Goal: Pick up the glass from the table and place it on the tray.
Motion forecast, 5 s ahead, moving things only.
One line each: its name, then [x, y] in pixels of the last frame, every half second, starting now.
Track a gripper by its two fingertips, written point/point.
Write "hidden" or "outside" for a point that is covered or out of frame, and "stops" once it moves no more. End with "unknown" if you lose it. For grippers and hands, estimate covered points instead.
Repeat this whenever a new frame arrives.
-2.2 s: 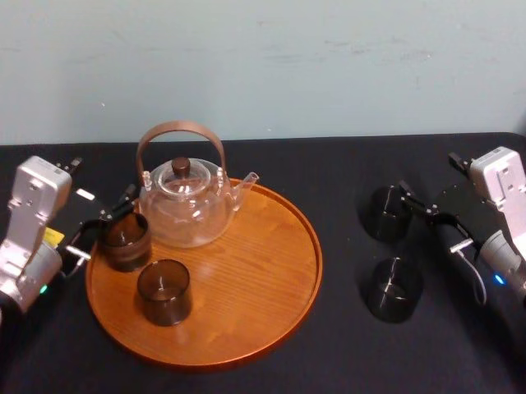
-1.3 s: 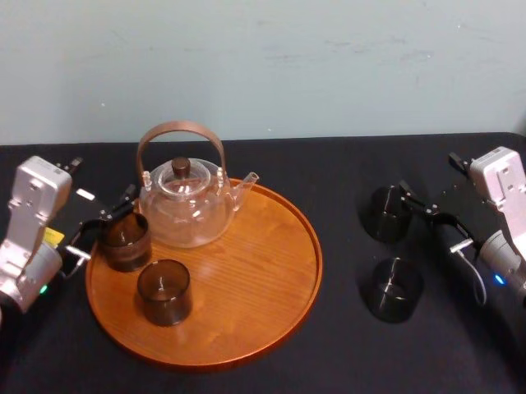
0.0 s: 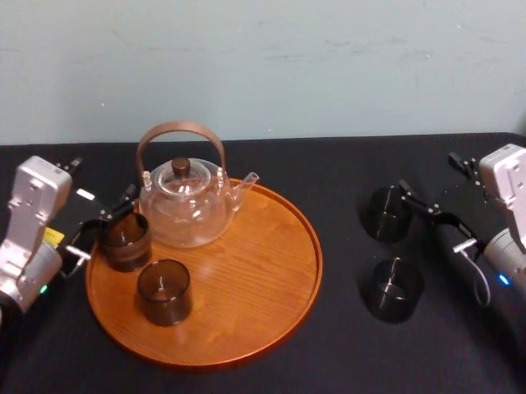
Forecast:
robot's right gripper: [405, 180]/[451, 156] [419, 187]/[467, 163] [434, 231]/[479, 203] [429, 291]/[464, 253] [420, 319]/[449, 277] [405, 311]/[436, 276] [397, 306]/[429, 275] [387, 293]/[419, 264] [379, 289]/[410, 259] stops

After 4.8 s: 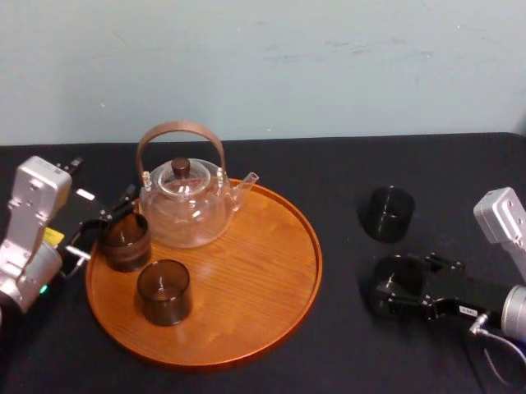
smoky glass cup: [397, 287] [397, 287] [400, 259] [374, 225] [331, 243] [288, 261] [254, 279] [253, 295] [253, 300] stops
robot's right gripper: [380, 287]/[408, 260] [380, 287]/[408, 260] [379, 259]/[408, 231] [357, 227]/[384, 194] [302, 232]/[324, 194] [256, 257]/[275, 217] [239, 287]/[256, 246] [239, 303]/[255, 263] [239, 307]/[256, 267] [240, 309]/[257, 269] [240, 312]/[258, 267]

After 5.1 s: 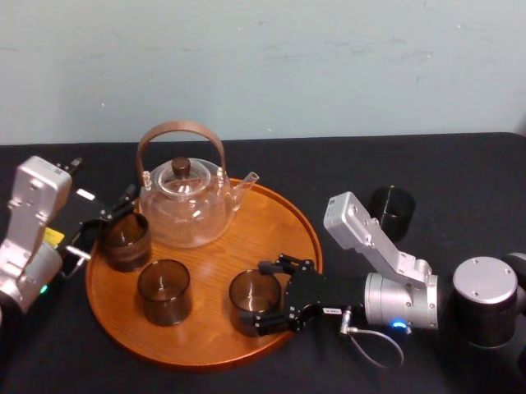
robot's right gripper: [240, 312]/[258, 267] [240, 312]/[258, 267] [258, 313]/[275, 268] [298, 312]/[317, 267] [341, 285]/[365, 244] [370, 247]/[403, 218] [386, 238]/[421, 215] [397, 236]/[434, 216] [394, 228]/[432, 210] [383, 223]/[420, 206] [371, 222]/[408, 205]

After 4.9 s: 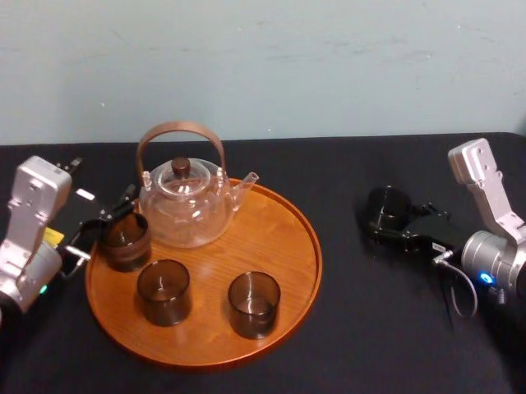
smoky glass cup: [387, 214] [384, 214] [382, 214] [381, 214] [381, 213] [374, 191] [327, 189] [286, 202] [271, 220] [270, 228] [272, 233]
robot's right gripper: [373, 224]/[409, 206] [365, 217]/[402, 200] [361, 217]/[397, 199] [364, 216]/[396, 200] [364, 215]/[396, 198] [355, 194]/[386, 173] [303, 194]/[331, 167] [265, 210]/[291, 181] [254, 228]/[279, 200] [253, 236]/[278, 208] [256, 241]/[280, 214]

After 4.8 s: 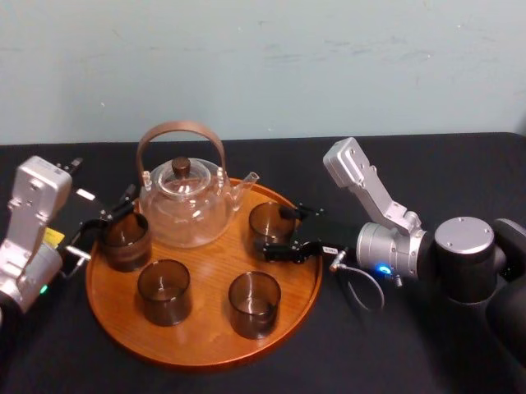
robot's right gripper: [255, 239]/[280, 212] [257, 243]/[281, 216] [256, 245]/[283, 215] [256, 245]/[283, 215] [266, 251]/[293, 220] [299, 247]/[327, 217] [333, 220]/[363, 190] [385, 176]/[426, 156] [397, 171]/[442, 157] stops

